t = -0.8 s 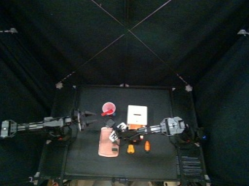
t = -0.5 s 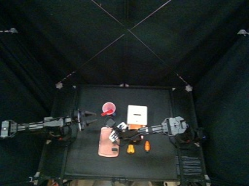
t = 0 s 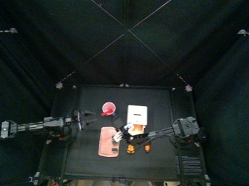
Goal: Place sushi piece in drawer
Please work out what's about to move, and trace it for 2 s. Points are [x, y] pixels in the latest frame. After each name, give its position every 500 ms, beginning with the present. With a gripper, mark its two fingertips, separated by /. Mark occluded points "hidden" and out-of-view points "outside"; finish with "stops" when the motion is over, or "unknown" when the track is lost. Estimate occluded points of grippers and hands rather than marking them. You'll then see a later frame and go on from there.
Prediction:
robot's right gripper: [115, 130]/[118, 126] [127, 131]/[131, 128] [132, 132]/[137, 129] stops

